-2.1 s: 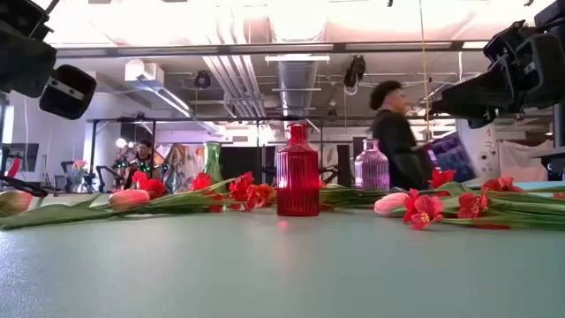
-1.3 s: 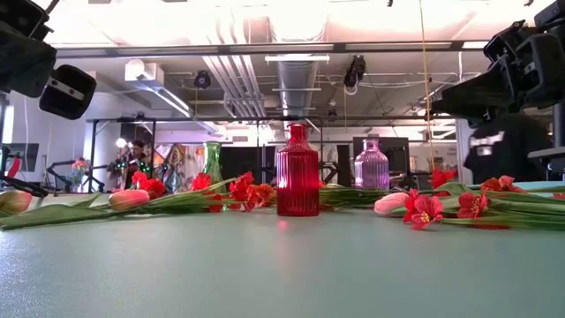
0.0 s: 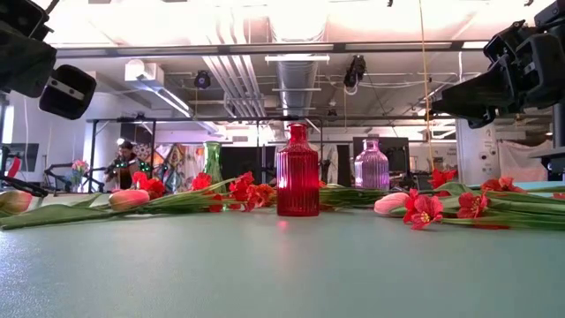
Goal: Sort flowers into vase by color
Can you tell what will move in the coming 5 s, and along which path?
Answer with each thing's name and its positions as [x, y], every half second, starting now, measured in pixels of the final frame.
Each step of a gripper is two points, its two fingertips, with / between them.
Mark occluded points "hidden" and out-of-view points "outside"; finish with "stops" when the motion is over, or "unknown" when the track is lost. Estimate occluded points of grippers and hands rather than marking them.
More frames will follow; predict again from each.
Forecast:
pink tulip: [455, 200] [455, 200] [455, 200] [455, 200] [455, 200] [455, 200] [455, 200] [455, 200] [455, 200] [453, 197] [446, 186]
robot's left gripper: [43, 52]/[43, 52] [43, 52]/[43, 52] outside outside outside outside [133, 50]/[133, 50] [127, 62]/[127, 62] [109, 75]/[109, 75] [106, 79]/[106, 79] [106, 80]/[106, 80]
robot's right gripper: [444, 112]/[435, 119] [444, 112]/[435, 119] [443, 111]/[435, 119] [435, 92]/[431, 107] [434, 85]/[430, 101] [431, 40]/[424, 63] [432, 68]/[436, 89] [483, 61]/[496, 84] [527, 117]/[552, 134] [543, 199]/[563, 199] [552, 228]/[560, 226]

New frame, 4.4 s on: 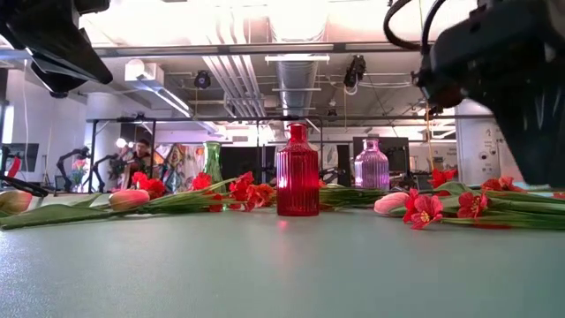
pink tulip: [455, 200] [447, 188] [440, 177] [430, 150] [411, 78] hidden [304, 39] [360, 58] [373, 78] [369, 71] [365, 64]
robot's left gripper: [106, 79]/[106, 79] [106, 80]/[106, 80] [106, 80]/[106, 80] [106, 80]/[106, 80] [108, 76]/[108, 76] [123, 39]/[123, 39] [158, 38]/[158, 38] [176, 57]/[176, 57] [177, 57]/[177, 57] stops
robot's right gripper: [540, 187]/[563, 189] [553, 229]/outside [547, 219]/[547, 219] [553, 146]/[553, 146] [433, 64]/[433, 64] outside outside [348, 40]/[348, 40] [372, 54]/[372, 54] [369, 71]/[369, 71] [365, 83]/[365, 83]

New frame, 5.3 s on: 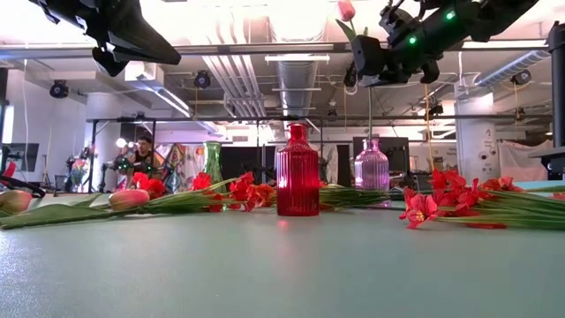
pink tulip: [362, 60] [357, 94] [352, 108] stops
red poppy bunch: [199, 198] [199, 198] [199, 198] [199, 198] [199, 198] [199, 198] [199, 198] [199, 198] [201, 198] [205, 192] [214, 119]
robot's left gripper: [179, 59]/[179, 59] [179, 59]/[179, 59] [178, 59]/[178, 59] [179, 84]/[179, 84] [164, 110]/[164, 110] [184, 152]/[189, 146] [176, 177]/[188, 176] [169, 195]/[181, 196] [175, 206]/[183, 207] [180, 205]/[180, 205] [197, 129]/[197, 129]
robot's right gripper: [365, 83]/[366, 83] [365, 87]/[376, 88] [366, 76]/[378, 82] [398, 73]/[410, 79] [417, 82]/[429, 90] [413, 81]/[425, 87] stops

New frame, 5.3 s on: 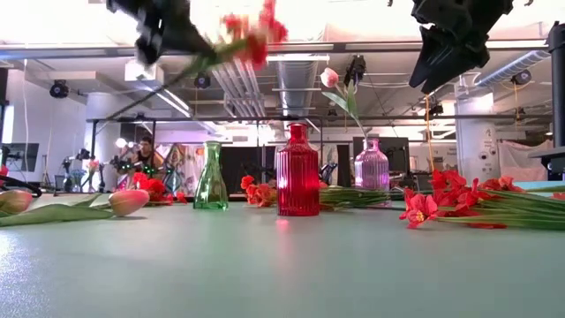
red poppy bunch: [221, 53] [216, 31] [210, 42] [220, 54] [220, 63] [222, 75] [227, 108] stops
robot's left gripper: [217, 52]/[217, 52] [222, 1]/[222, 1] [213, 33]/[213, 33] [223, 53]/[223, 53] [222, 62]/[222, 62] [222, 71]/[223, 69] [217, 80]/[220, 75] [199, 99]/[200, 90] [168, 119]/[170, 108] [161, 118]/[164, 106] [162, 123]/[164, 111]
robot's right gripper: [413, 85]/[424, 90] [405, 79]/[416, 86] [402, 78]/[413, 85] [403, 79]/[413, 86] [402, 78]/[414, 86] [402, 78]/[414, 86] [402, 78]/[415, 87] [409, 85]/[418, 98] [386, 125]/[393, 129] [364, 169]/[366, 164] [359, 206]/[365, 198]

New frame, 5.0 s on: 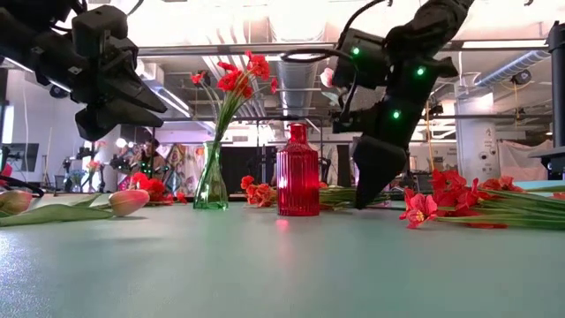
red poppy bunch: [325, 195] [322, 193] [320, 141] [319, 100] [319, 62] [313, 41] [298, 44] [286, 47] [283, 53] [290, 87] [292, 90]
robot's right gripper: [359, 206]/[365, 198] [359, 202]/[360, 201] [347, 158]/[348, 158] [317, 72]/[318, 73] [318, 20]/[319, 22] [297, 18]/[297, 20] [286, 27]/[287, 29] [281, 47]/[282, 49] [278, 52]/[281, 57] [273, 67]/[282, 78] [308, 75]/[317, 90]

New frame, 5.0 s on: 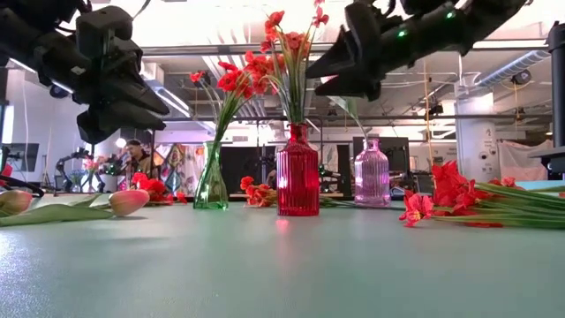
red lily bunch with long leaves: [483, 202] [483, 202] [483, 202] [480, 202] [476, 202] [460, 176] [415, 35] [354, 34] [343, 40] [342, 40] [352, 40]
robot's left gripper: [164, 124]/[167, 112] [163, 106]/[164, 91] [175, 97]/[175, 81] [172, 91]/[171, 76] [174, 93]/[173, 79] [173, 94]/[173, 79] [184, 12]/outside outside outside outside outside
robot's right gripper: [308, 75]/[317, 90] [363, 78]/[368, 101] [478, 104]/[477, 133] outside outside outside [453, 34]/[452, 36] outside outside outside outside

